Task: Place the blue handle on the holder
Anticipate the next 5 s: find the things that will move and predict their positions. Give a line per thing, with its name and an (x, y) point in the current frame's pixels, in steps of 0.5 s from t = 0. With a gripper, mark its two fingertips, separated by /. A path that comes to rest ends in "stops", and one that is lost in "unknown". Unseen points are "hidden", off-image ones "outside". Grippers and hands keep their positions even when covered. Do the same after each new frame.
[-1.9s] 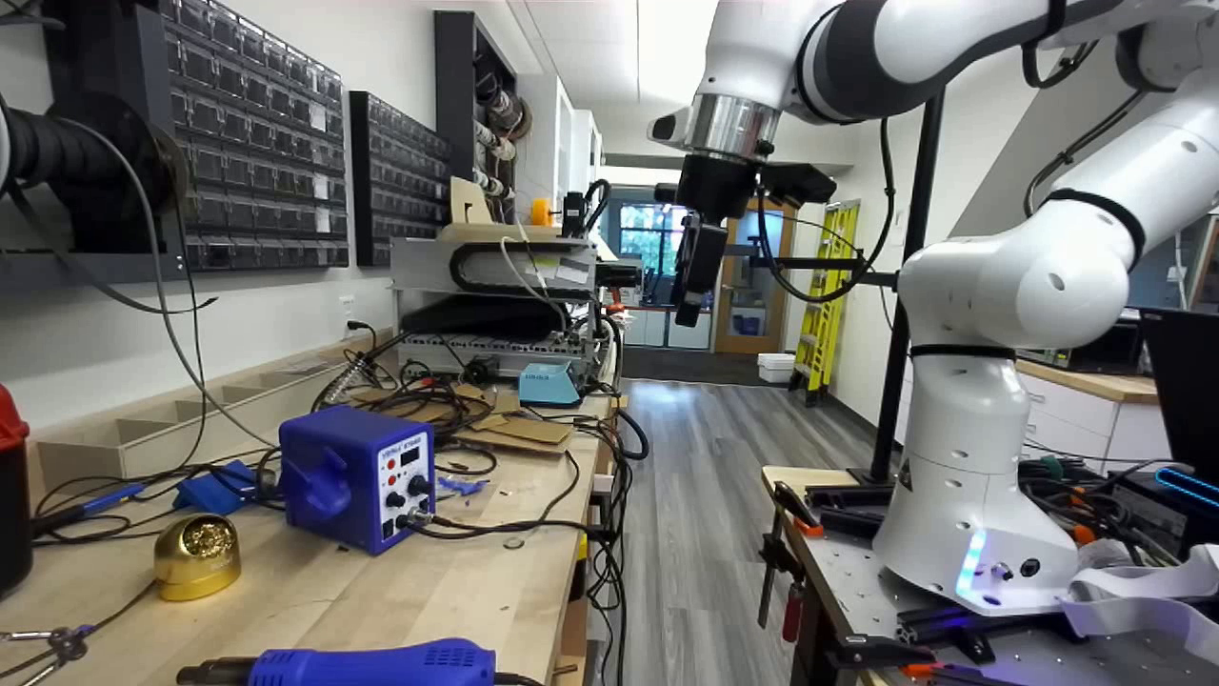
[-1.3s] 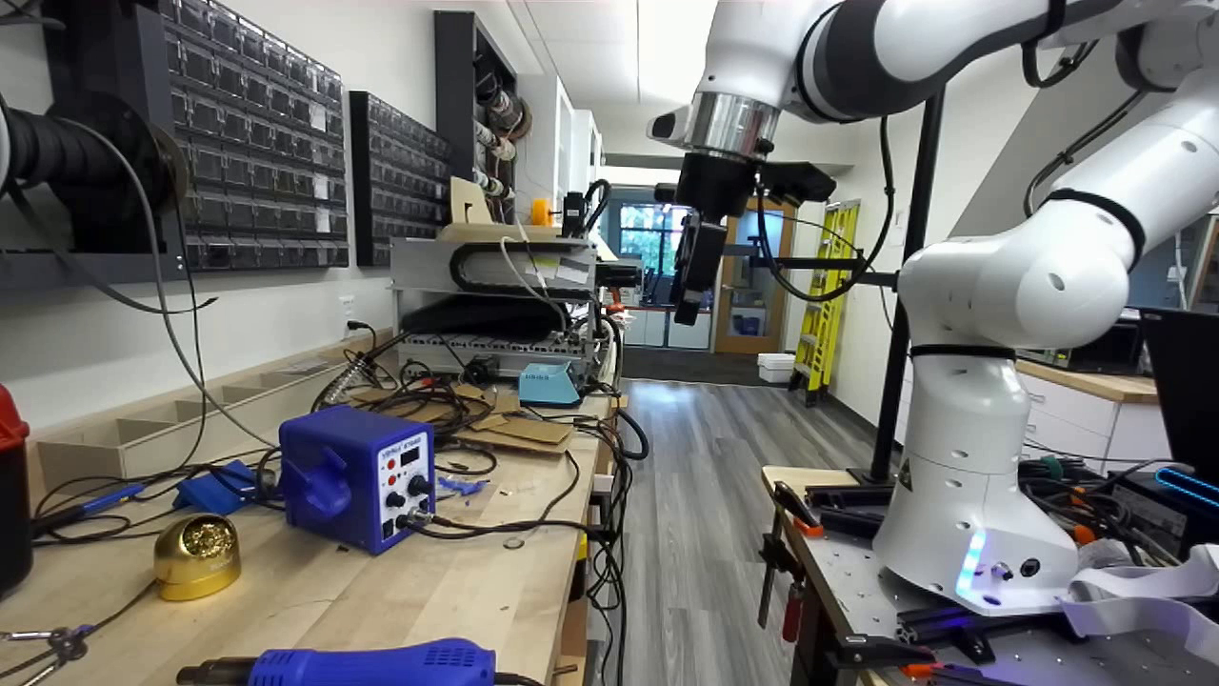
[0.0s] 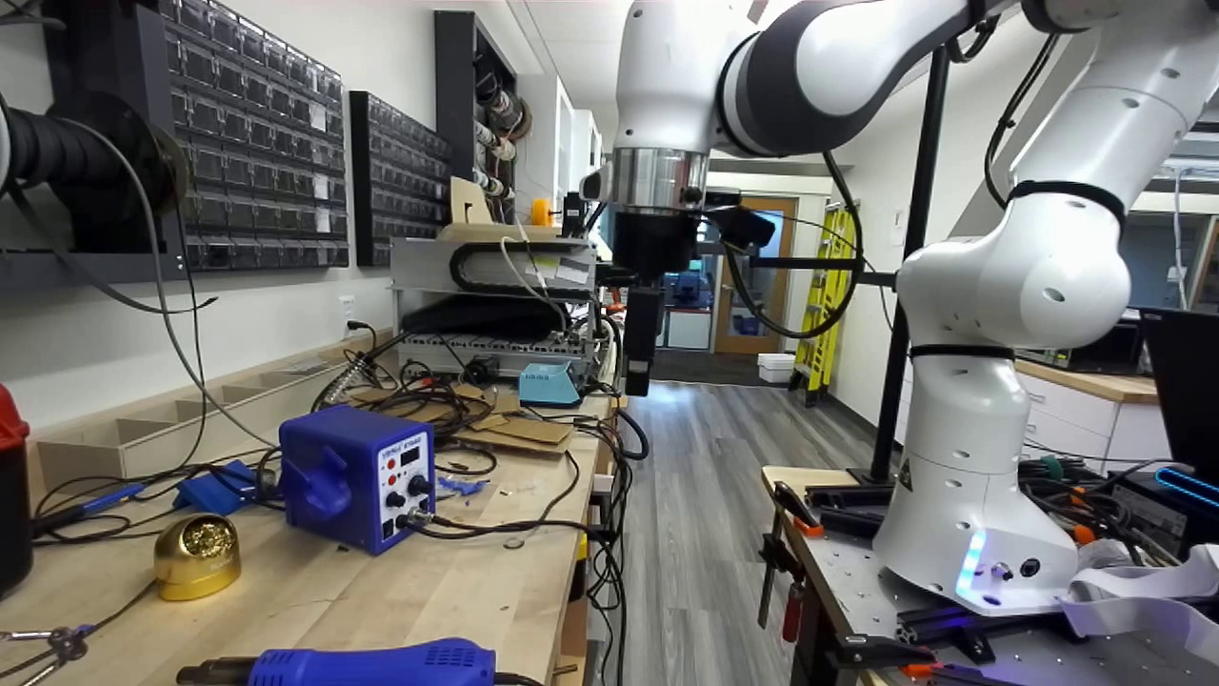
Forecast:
gripper: (641, 364)/(635, 391) (601, 402)/(584, 434) (581, 431)/(561, 470) (581, 431)/(561, 470) (575, 467)/(558, 515) (545, 514)/(531, 573) (493, 550)/(474, 615) (446, 571)/(419, 639) (447, 573)/(421, 641) (444, 584)/(418, 655) (418, 614)/outside

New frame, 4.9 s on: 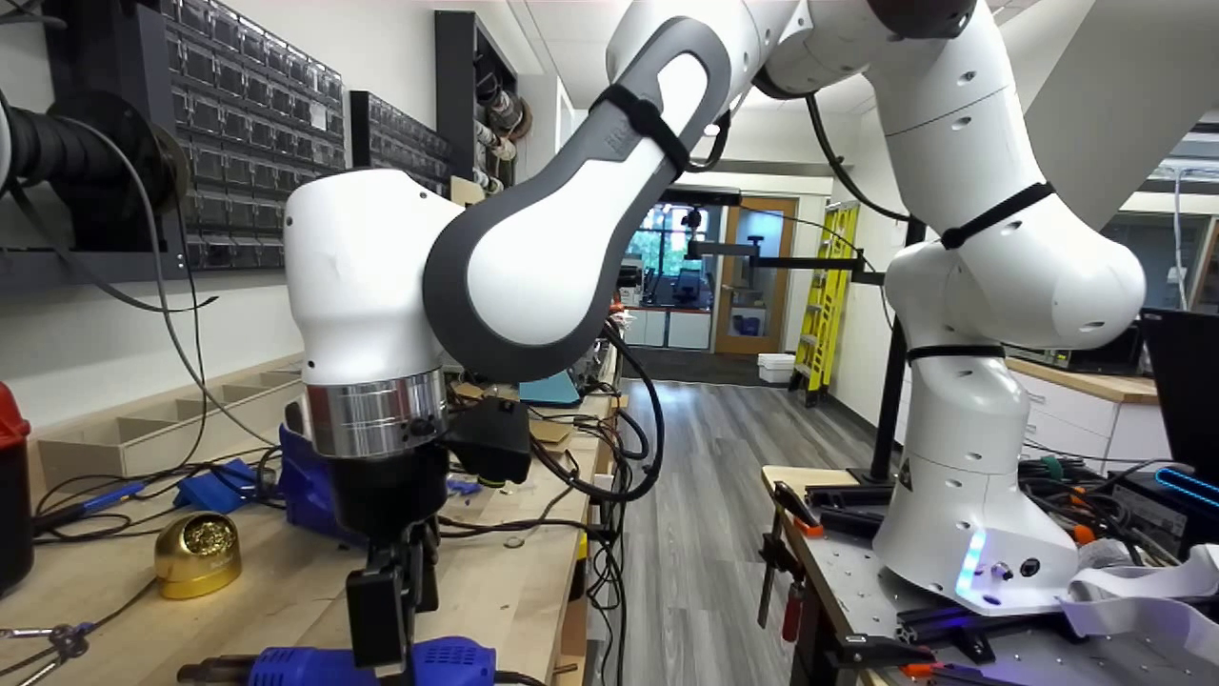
blue hot air gun handle: (354, 669) (354, 669) (354, 669) (354, 669) (353, 672) (339, 661) (312, 626) (293, 560) (283, 499) (293, 466) (309, 454)
gripper: (423, 611)/outside (386, 629)/outside (371, 638)/outside (378, 637)/outside (375, 670)/outside (367, 670)/outside (331, 627)/(308, 660) (307, 560)/(277, 585) (289, 495)/(254, 512) (300, 465)/(266, 477) (315, 451)/(282, 461)

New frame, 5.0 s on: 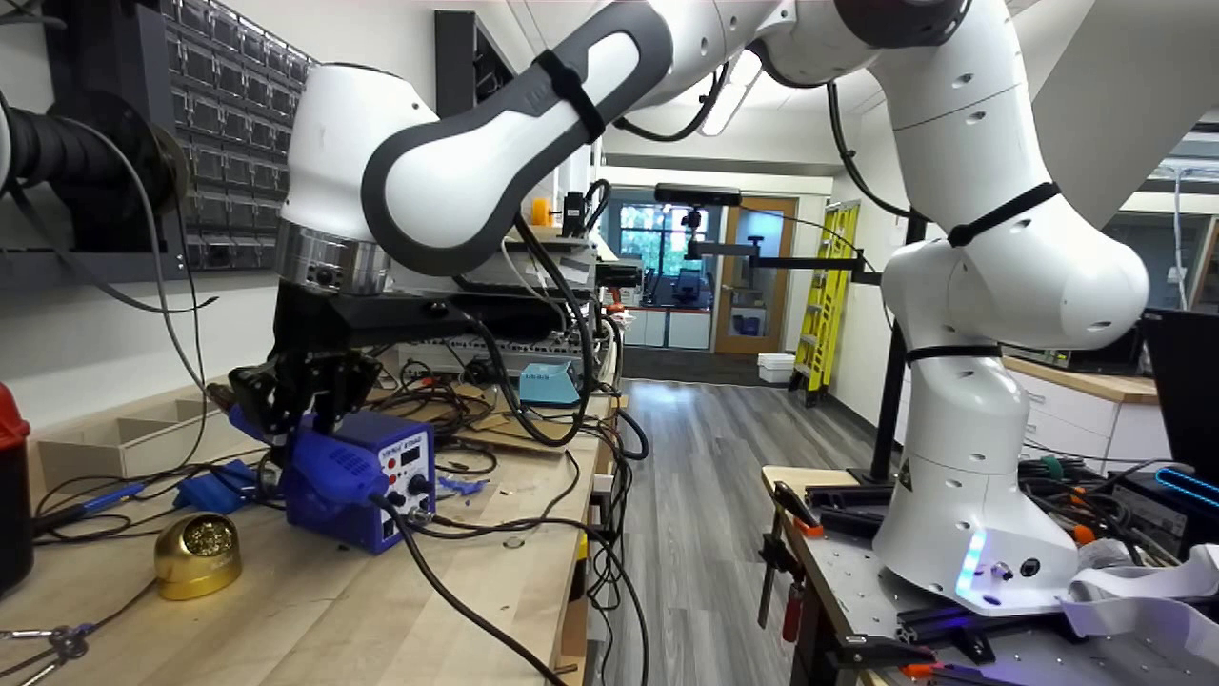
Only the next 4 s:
blue hot air gun handle: (309, 454) (328, 450) (335, 454) (342, 459) (339, 464) (335, 467) (340, 483) (342, 494) (341, 494)
gripper: (315, 451)/(282, 461) (330, 444)/(298, 454) (344, 447)/(314, 457) (349, 456)/(320, 467) (341, 462)/(312, 474) (338, 463)/(309, 475) (343, 458)/(301, 475) (351, 454)/(277, 485) (322, 446)/(234, 477)

